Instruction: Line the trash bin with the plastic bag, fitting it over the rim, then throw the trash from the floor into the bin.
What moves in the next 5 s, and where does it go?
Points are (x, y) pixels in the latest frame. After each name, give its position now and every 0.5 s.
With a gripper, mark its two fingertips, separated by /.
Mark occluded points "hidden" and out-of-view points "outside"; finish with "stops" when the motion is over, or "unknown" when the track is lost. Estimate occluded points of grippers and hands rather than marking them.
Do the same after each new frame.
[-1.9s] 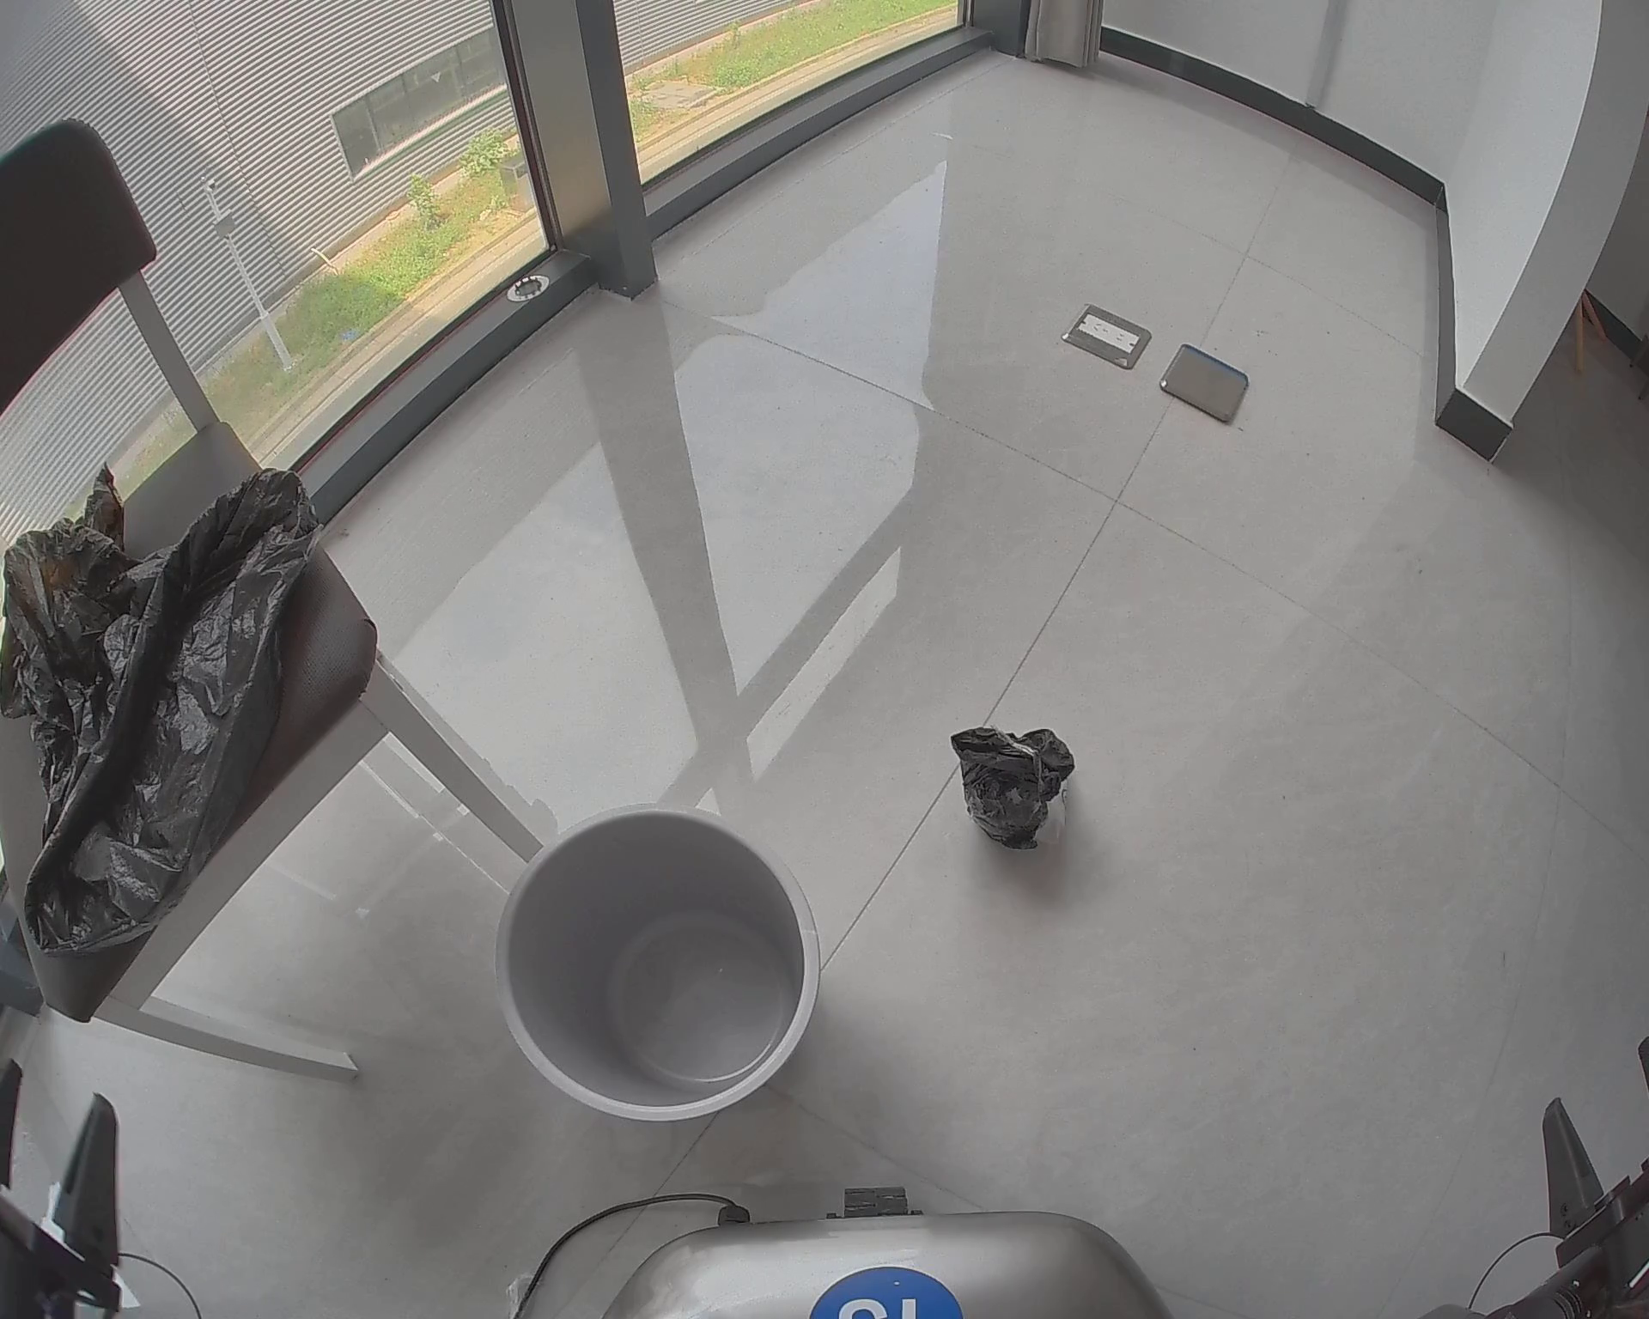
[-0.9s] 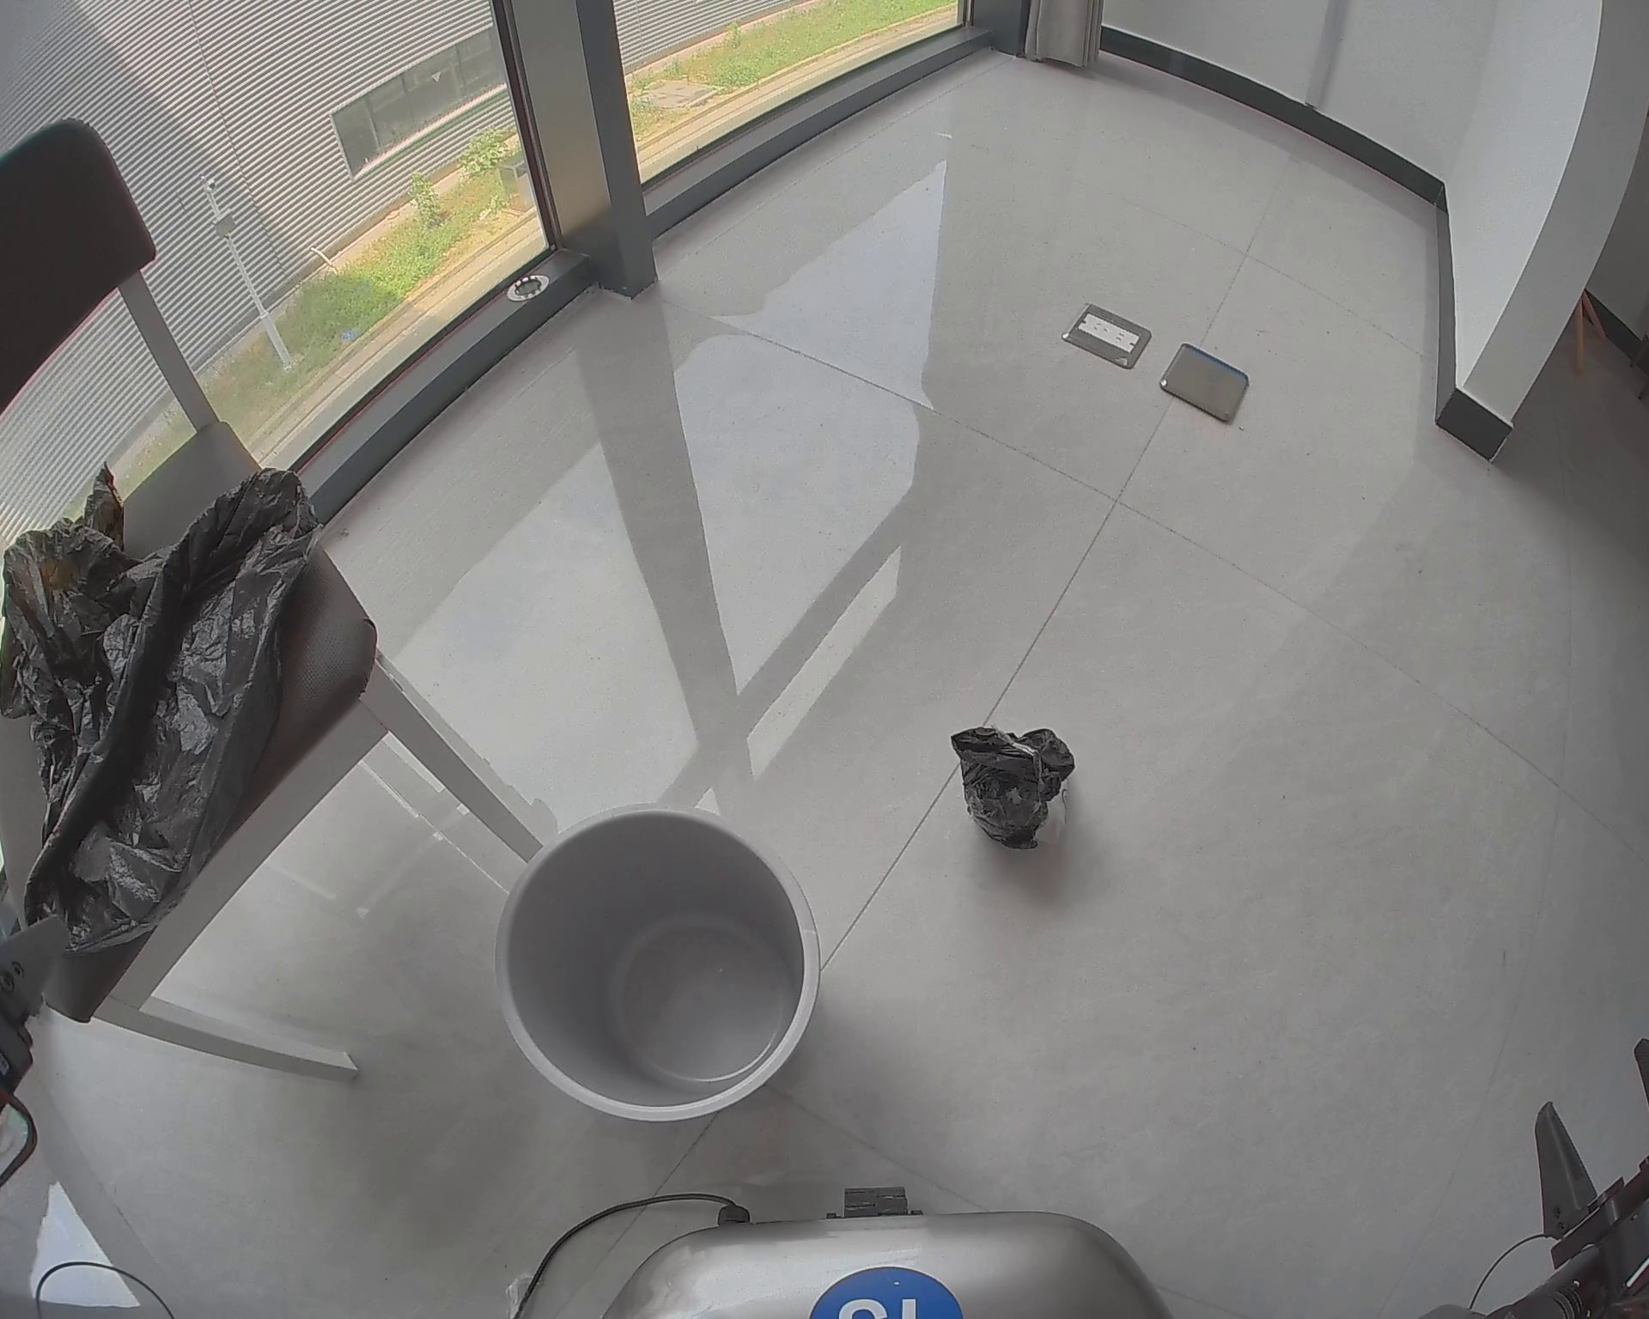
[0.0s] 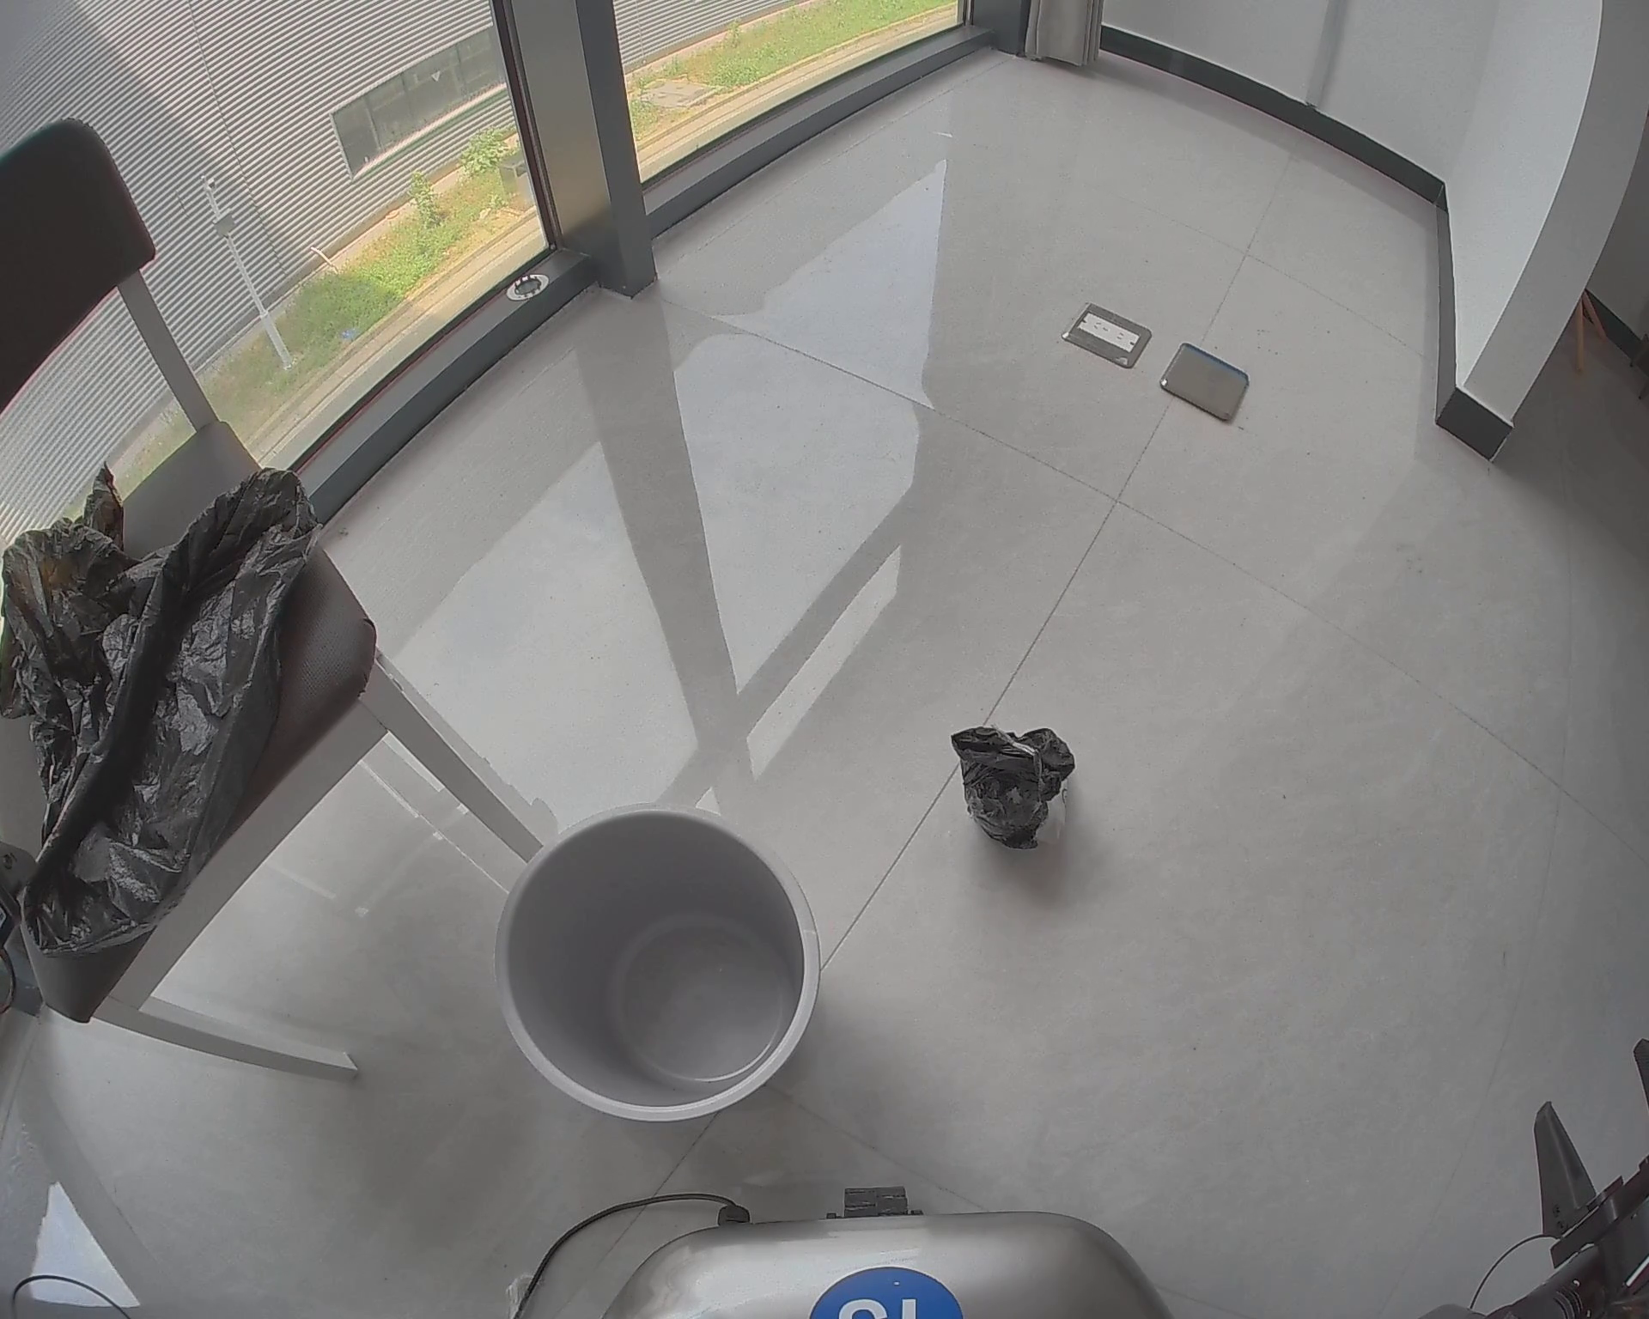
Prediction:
robot's left gripper: outside/(32, 869) outside/(40, 888) (27, 971)/(59, 856) (19, 930)/(49, 816) (18, 955)/(56, 848) (18, 950)/(52, 838) (4, 927)/(32, 801) outside/(30, 836) (23, 1009)/(53, 892) (30, 1000)/(64, 893) (37, 987)/(66, 899)

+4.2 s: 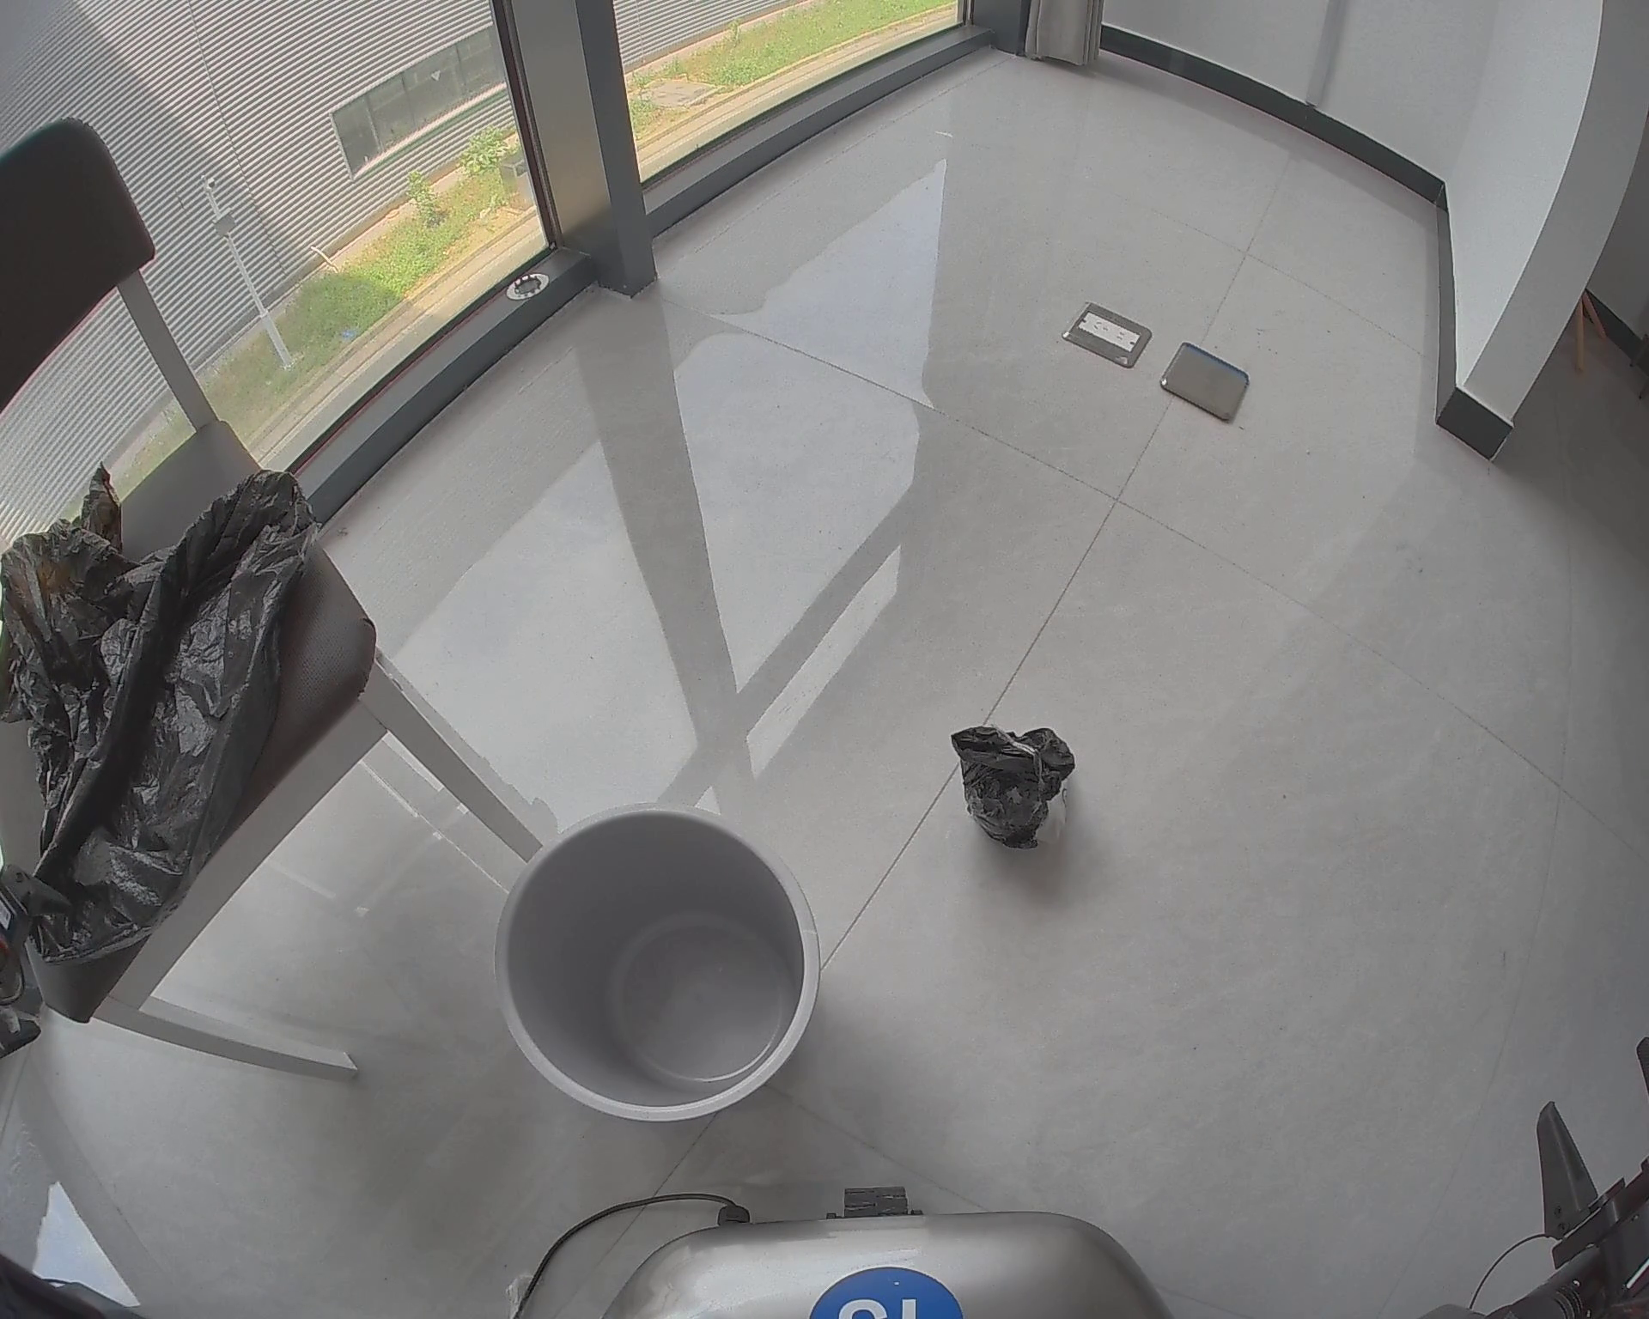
robot's left gripper: (34, 1024)/(67, 912) (34, 999)/(69, 892) (54, 948)/(58, 933) (68, 957)/(69, 952) (56, 1006)/(83, 892) (53, 1001)/(81, 888) (50, 994)/(72, 901) (62, 957)/(63, 952) (62, 925)/(63, 920) (57, 962)/(58, 957) (50, 964)/(56, 945)

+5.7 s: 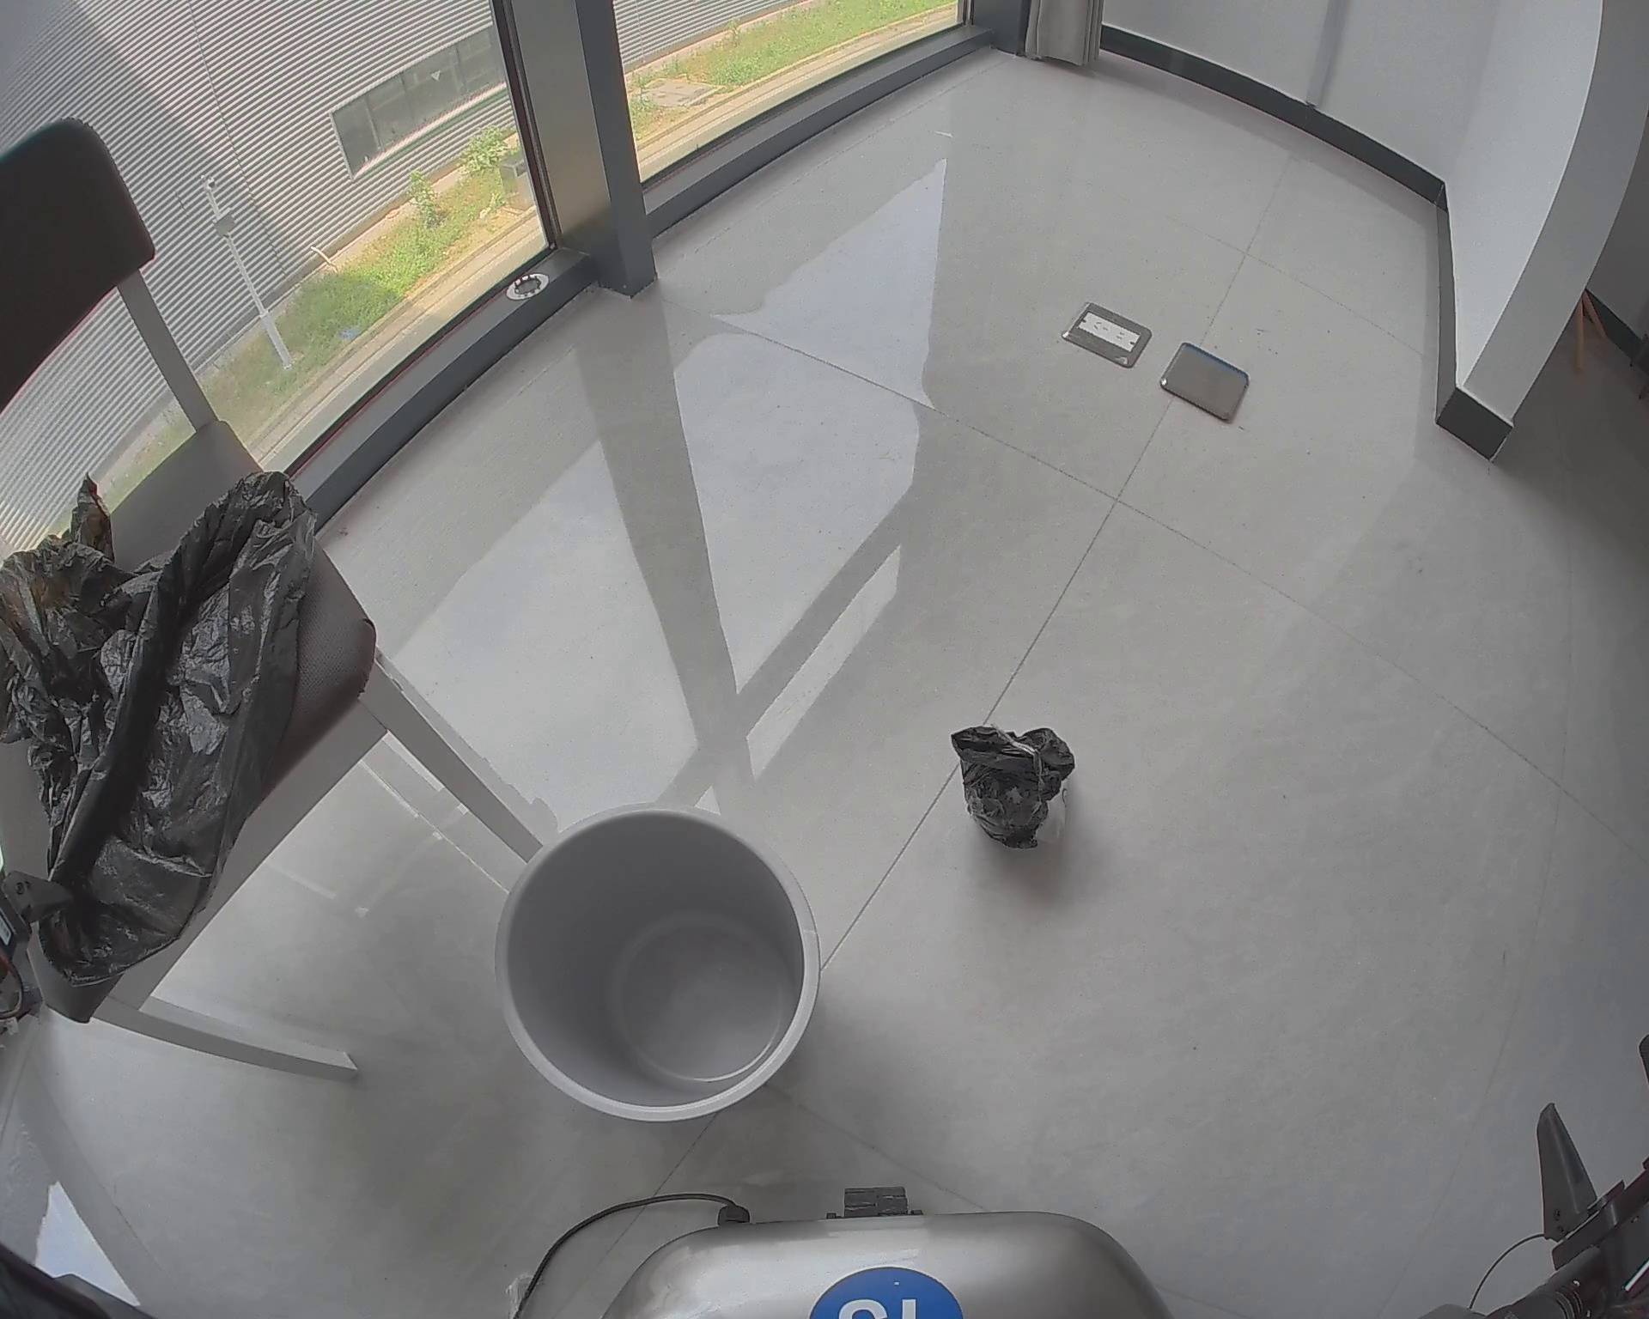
large black plastic bag: (147, 708) (147, 708) (145, 712) (138, 725) (147, 724) (173, 685) (170, 680) (191, 706) (211, 783) (342, 813) (373, 799)
robot's left gripper: (31, 994)/(68, 903) (34, 1001)/(81, 927) (30, 997)/(82, 932) (64, 990)/(67, 987) (70, 979)/(72, 976) (29, 854)/(31, 849) (6, 792)/(7, 786) outside outside outside (38, 725)/(37, 727)

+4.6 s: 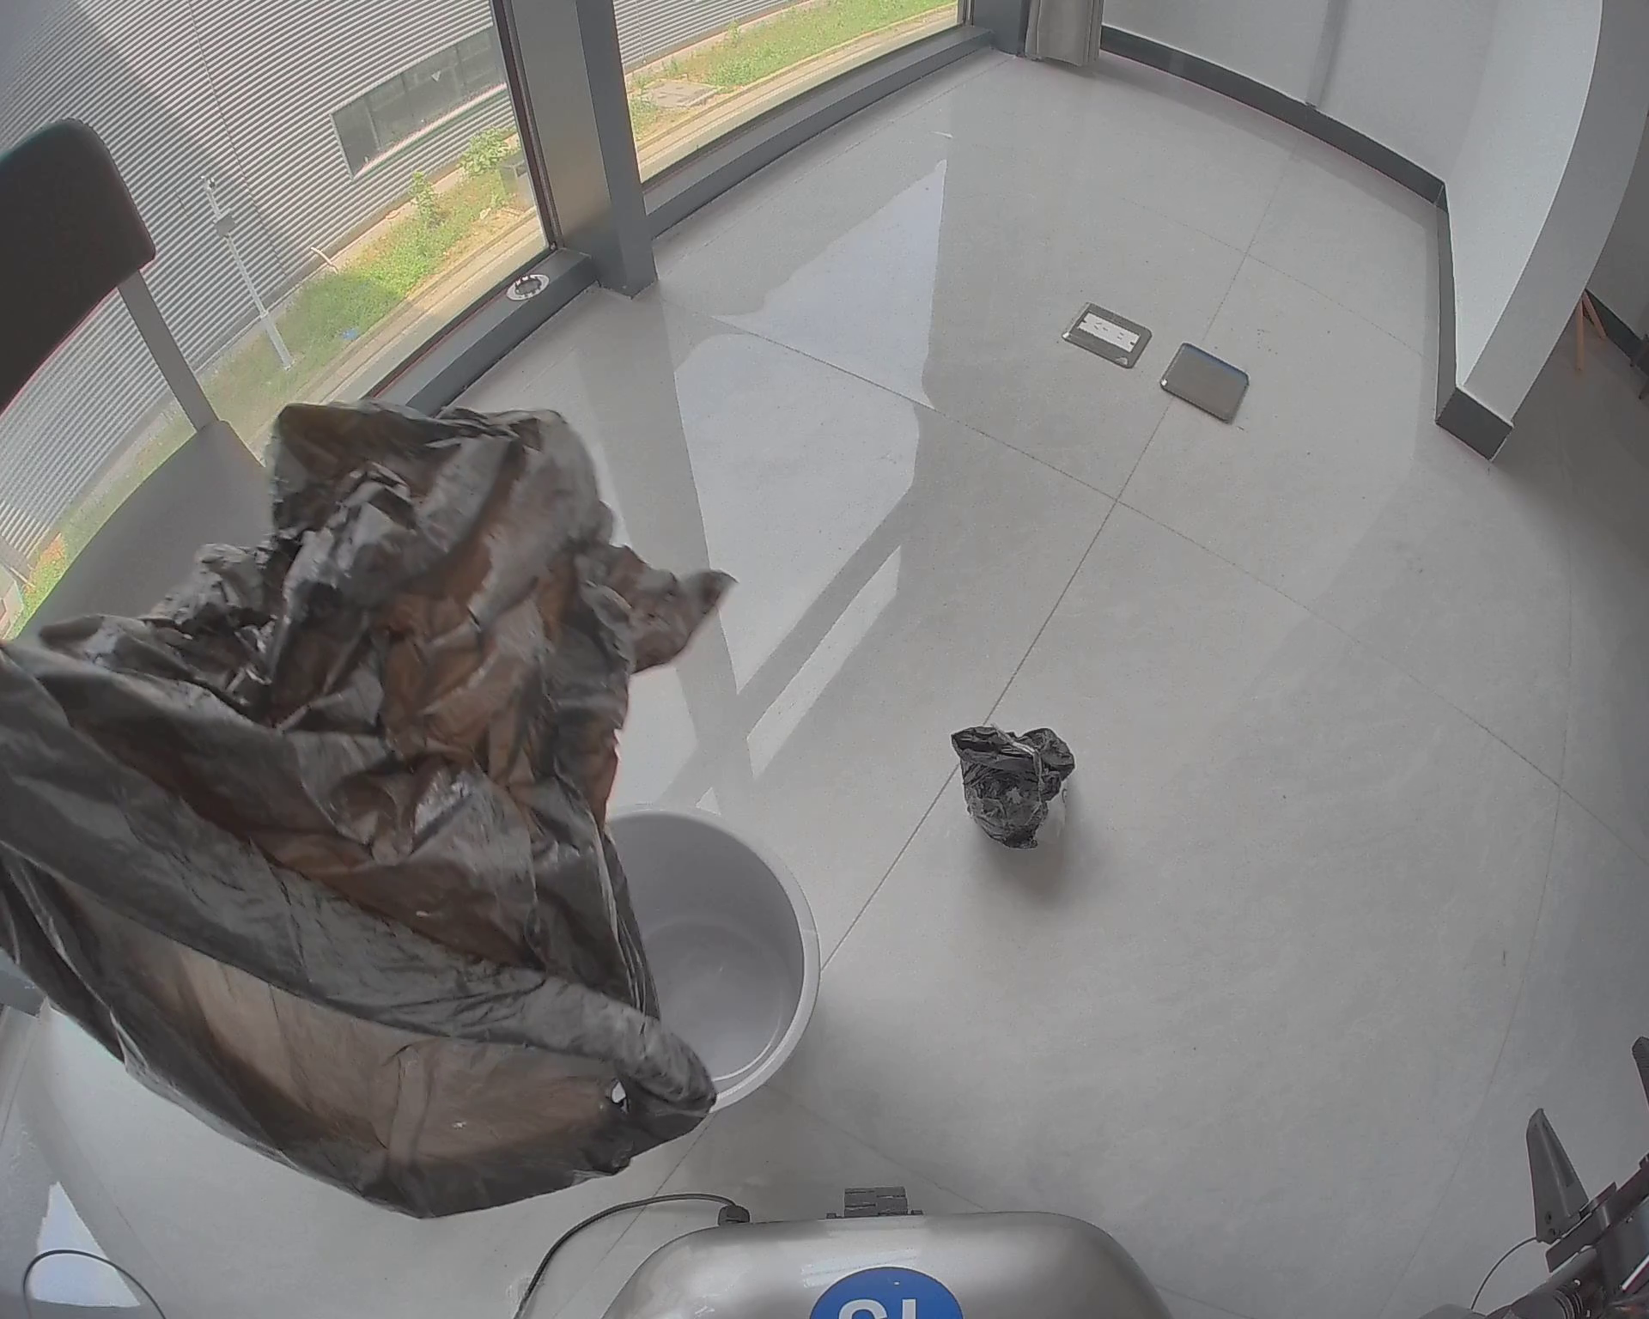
large black plastic bag: (368, 819) (374, 793) (380, 768) (468, 647) (581, 570) (644, 511) (649, 463) (630, 435) (644, 407) (638, 492) (596, 706)
robot's left gripper: outside (48, 724)/(47, 726) (76, 600)/(75, 599) (306, 449)/(311, 447) (418, 267)/(425, 259) (485, 215)/(493, 206) (531, 195)/(540, 187) (524, 132)/(532, 122) (521, 105)/(530, 94) (523, 94)/(531, 83) (487, 395)/(497, 388)
robot's right gripper: (1543, 1110)/(1637, 1045) (1577, 1072)/outside (1546, 994)/(1622, 909) (1383, 927)/(1458, 844) (1087, 839)/(1189, 763) (796, 810)/(917, 731) (719, 828)/(843, 745) (619, 775)/(750, 707) (655, 758)/(781, 696) (763, 703)/(769, 700) (799, 846)/(804, 842)

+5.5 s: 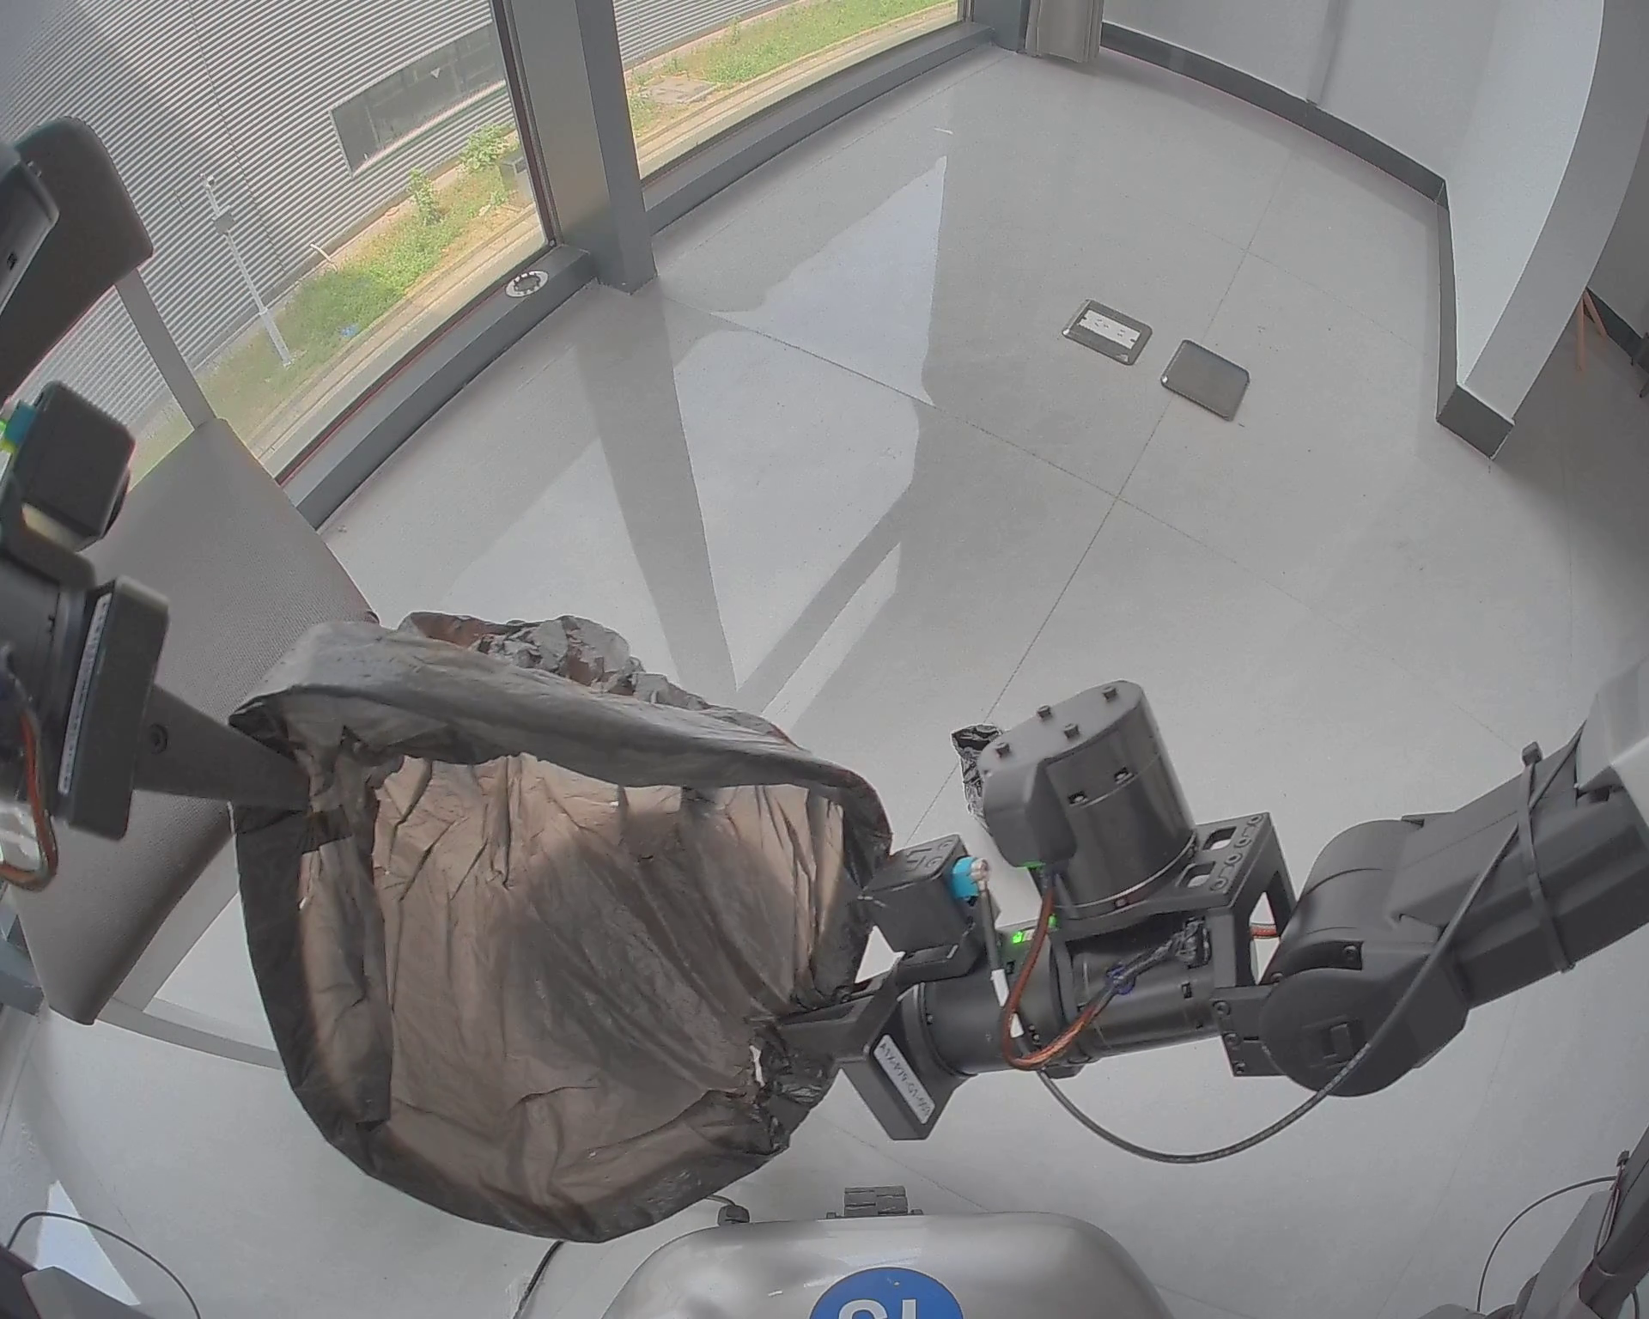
large black plastic bag: (554, 920) (443, 1010) (541, 1020) (683, 1036) (716, 1025) (712, 1017) (707, 1003) (700, 968) (693, 934) (691, 913) (691, 901)
robot's left gripper: (291, 793)/(298, 794) (183, 909)/(188, 912) (338, 924)/(346, 927) (537, 917)/(546, 918) (562, 939)/(572, 939) (529, 965)/(539, 964) (554, 966)/(563, 966) (536, 917)/(545, 916) (465, 867)/(473, 869) (442, 857)/(449, 860) (497, 782)/(505, 784)
robot's right gripper: (784, 1028)/(789, 1023) (682, 1126)/(686, 1119) (727, 1143)/(731, 1137) (846, 1153)/(850, 1149) (880, 1088)/(884, 1084) (851, 1015)/(856, 1011) (862, 1009)/(867, 1006) (831, 951)/(836, 948) (828, 929)/(833, 926) (841, 877)/(846, 875) (822, 889)/(827, 886)

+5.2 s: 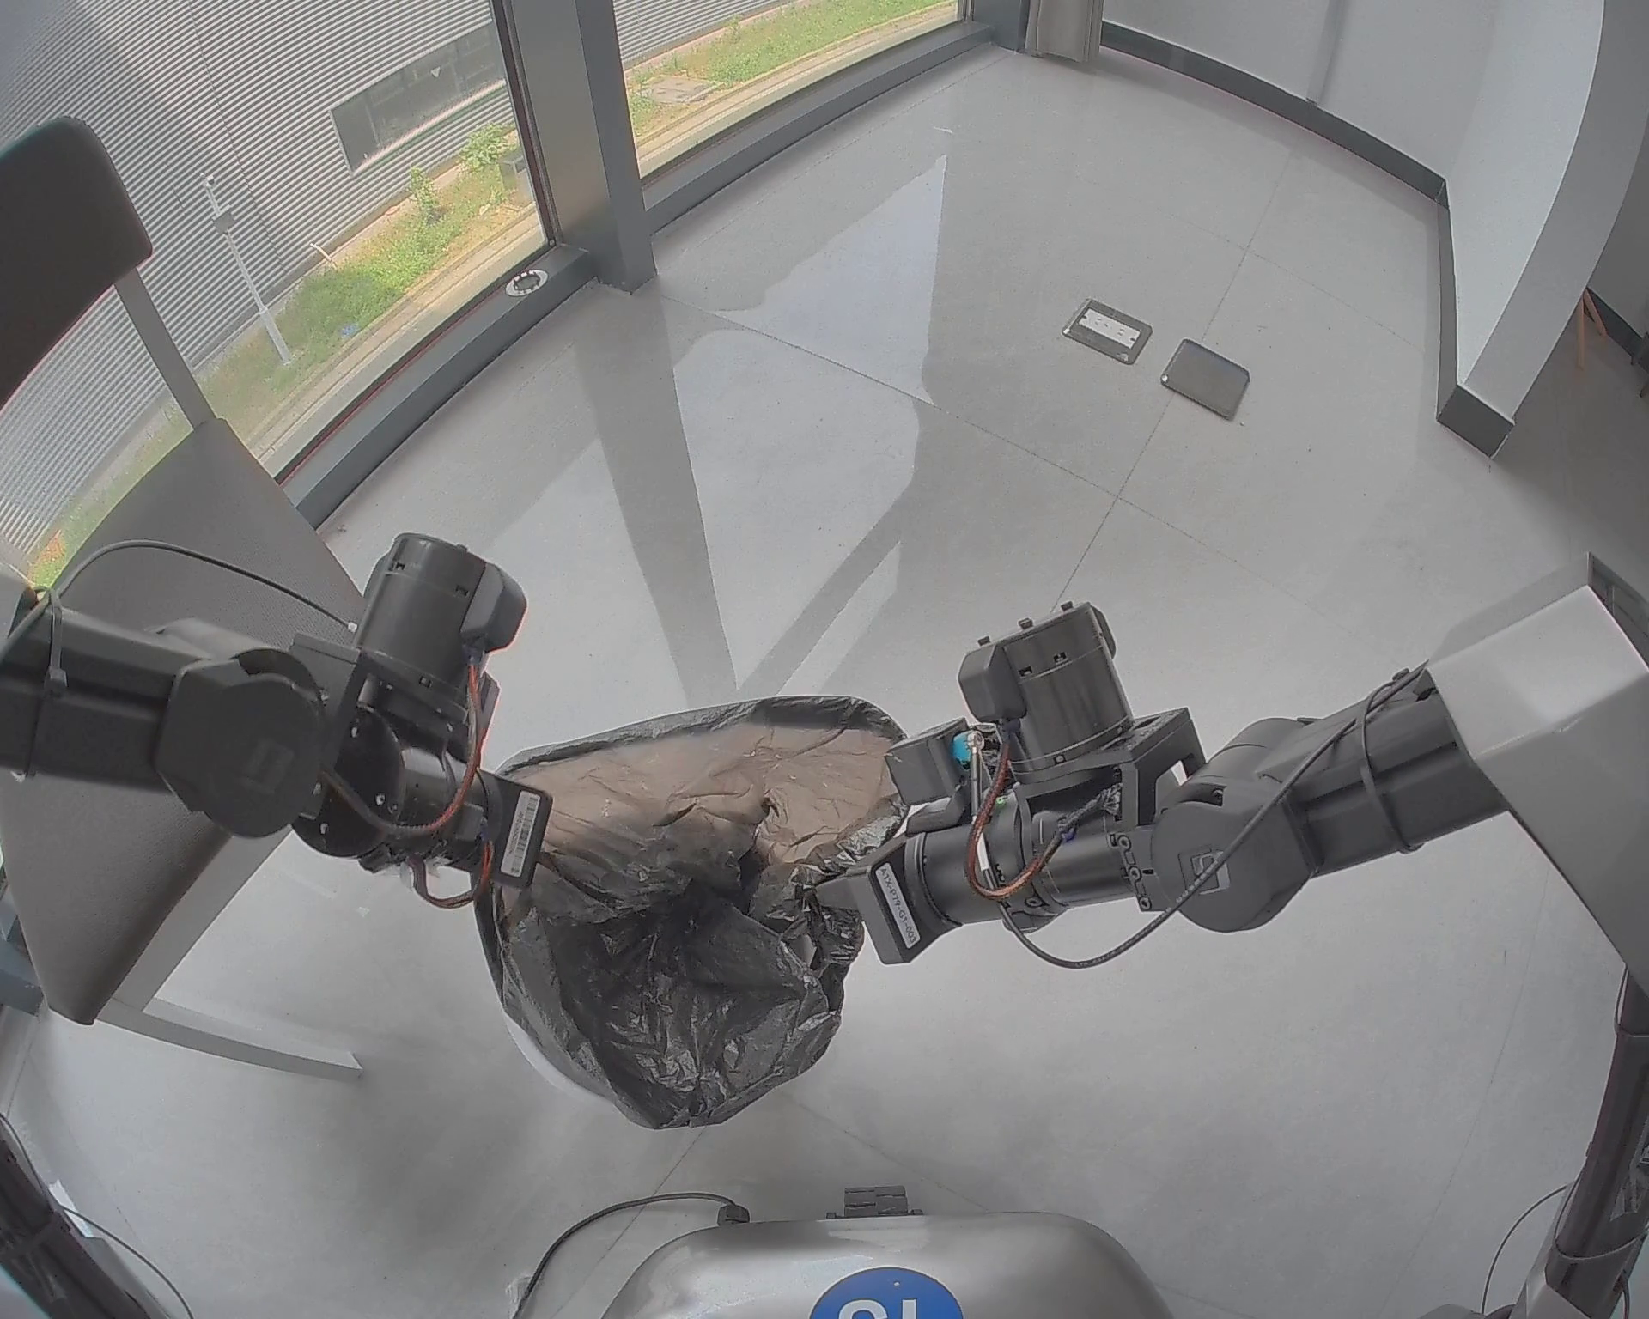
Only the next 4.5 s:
large black plastic bag: (691, 897) (649, 909) (654, 933) stops
robot's left gripper: (487, 819)/(494, 821) (431, 850)/(438, 854) (447, 870)/(453, 874) (435, 875)/(441, 879) (424, 873)/(431, 877) (413, 875)/(419, 879) (409, 904)/(415, 908) (369, 893)/(445, 946) (364, 870)/(482, 954) (367, 846)/(491, 929)
robot's right gripper: (819, 892)/(824, 889) (767, 892)/(772, 889) (786, 931)/(791, 927) (868, 938)/(872, 934) (850, 936)/(857, 930) (802, 955)/(891, 876) (808, 911)/(901, 832) (811, 903)/(904, 823) (795, 863)/(890, 785) (766, 866)/(837, 758)

